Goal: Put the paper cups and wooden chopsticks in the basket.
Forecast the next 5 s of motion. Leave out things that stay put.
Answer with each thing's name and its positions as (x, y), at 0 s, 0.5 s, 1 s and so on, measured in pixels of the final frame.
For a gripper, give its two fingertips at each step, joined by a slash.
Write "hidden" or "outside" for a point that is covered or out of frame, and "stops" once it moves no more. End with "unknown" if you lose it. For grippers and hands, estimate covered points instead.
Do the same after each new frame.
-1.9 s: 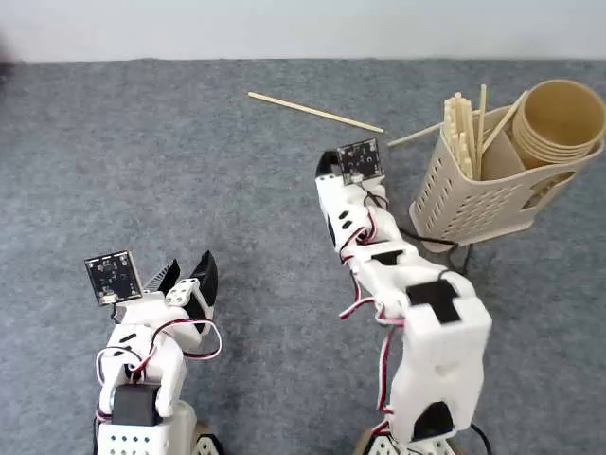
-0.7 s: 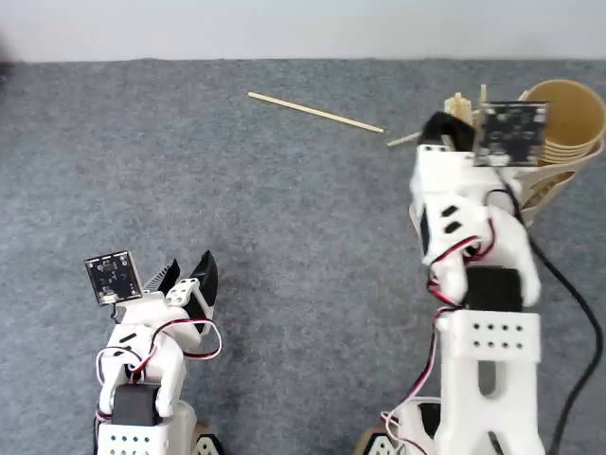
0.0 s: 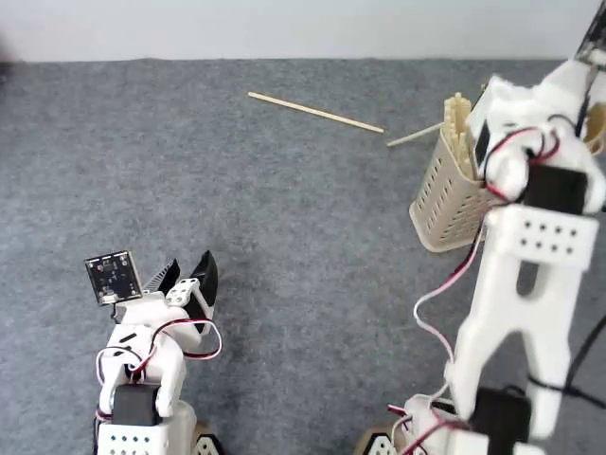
wooden chopstick: (447, 123) (447, 123) (445, 118) (445, 120) (445, 120) (445, 120) (447, 113) (458, 86) (484, 49) (522, 65) (511, 140)
right gripper: (487, 87)/(496, 89) (484, 102)/(501, 110) (481, 100)/(499, 111) (481, 99)/(497, 110) (482, 99)/(495, 109) (484, 100)/(492, 107) (488, 91)/(493, 97) (499, 67)/(505, 71) (520, 30)/(527, 35) (549, 65)/(562, 69) (529, 127)/(541, 131)

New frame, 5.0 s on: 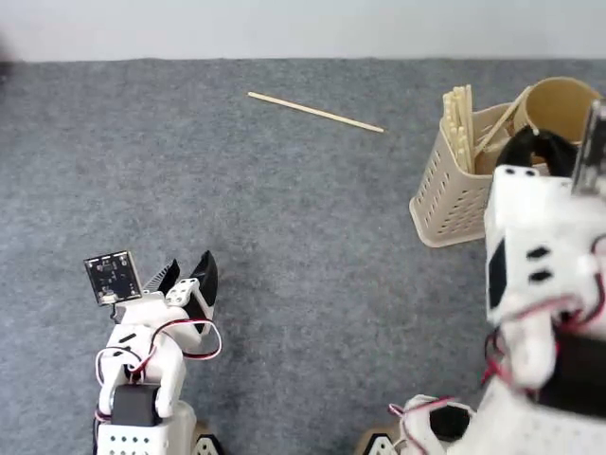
wooden chopstick: (511, 140) hidden hidden hidden hidden (479, 181) (482, 185) (485, 191) (484, 189) stops
right gripper: (529, 127)/(541, 131) (455, 120)/(493, 117) (392, 114)/(449, 107) (376, 118)/(423, 111) (361, 121)/(396, 116) (351, 125)/(377, 121) (362, 131)/(385, 129) (369, 137)/(389, 136) (365, 134)/(385, 132) (361, 131)/(381, 128) (359, 134)/(380, 130)

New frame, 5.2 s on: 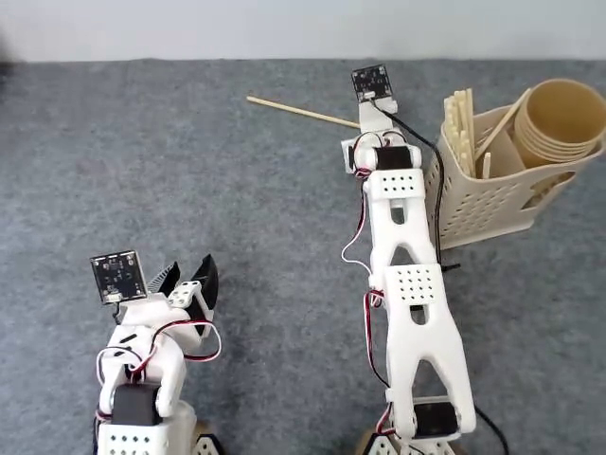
wooden chopstick: (314, 115) (314, 115) (313, 117) (313, 120) (313, 120) (313, 121) (313, 127) (313, 128) (314, 131) (315, 136) (315, 137)
right gripper: (359, 139)/(381, 135) (350, 108)/(376, 106) (347, 123)/(371, 117) (357, 141)/(379, 134) (345, 108)/(370, 104) (342, 121)/(365, 115) (346, 139)/(368, 130) (341, 129)/(365, 121) (342, 127)/(366, 120) (351, 139)/(373, 131) (344, 123)/(367, 117)

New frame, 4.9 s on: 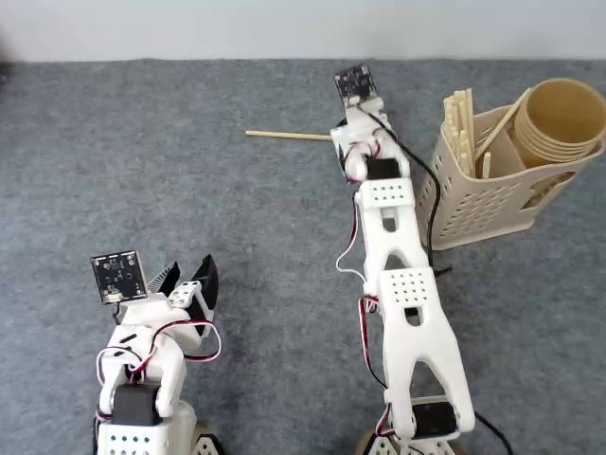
wooden chopstick: (315, 136) (315, 141) (318, 151) (318, 157) (316, 182) (315, 189) (315, 190) (313, 191) (312, 191) (317, 196) (327, 208)
right gripper: (345, 119)/(368, 114) (343, 137)/(364, 128) (348, 155)/(367, 143) (340, 143)/(360, 132) (339, 183)/(358, 169) (327, 189)/(347, 173) (325, 199)/(343, 181) (325, 201)/(338, 187) (324, 203)/(333, 194) (326, 211)/(332, 205) (333, 221)/(340, 214)

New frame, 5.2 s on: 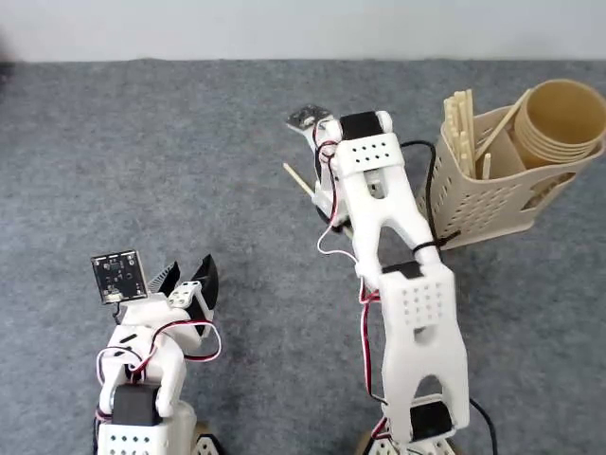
wooden chopstick: (331, 212) (338, 233) (344, 254) (349, 283) (351, 304) (375, 267) (436, 174) (496, 82) (510, 76) (493, 127) (476, 178)
right gripper: (335, 225)/(343, 218) (328, 233)/(338, 225) (322, 241)/(333, 232) (319, 253)/(329, 246) (317, 250)/(324, 245) (339, 210)/(348, 206) (409, 146)/(420, 144) (478, 81)/(493, 82) (488, 93)/(502, 94) (459, 155)/(470, 155) (429, 218)/(438, 217)

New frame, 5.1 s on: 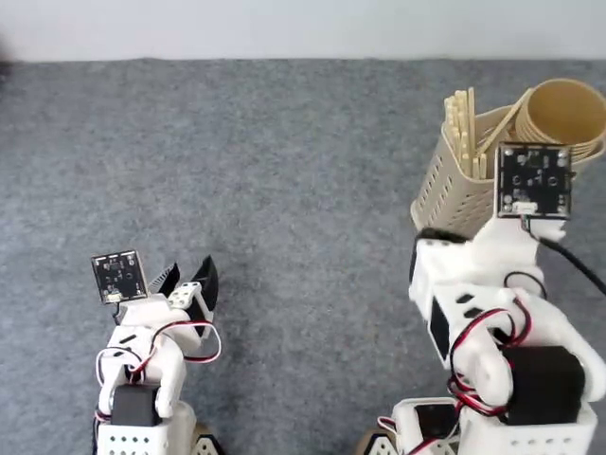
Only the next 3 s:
left gripper: (176, 263)/(209, 256) (175, 264)/(189, 261) (175, 275)/(181, 273) (176, 292)/(181, 290) (176, 308)/(182, 306) stops
right gripper: (423, 230)/(432, 229) (423, 283)/(430, 284) (417, 308)/(424, 308) (408, 314)/(415, 314) (399, 320)/(406, 319) (396, 327)/(403, 326) (395, 331)/(401, 330)

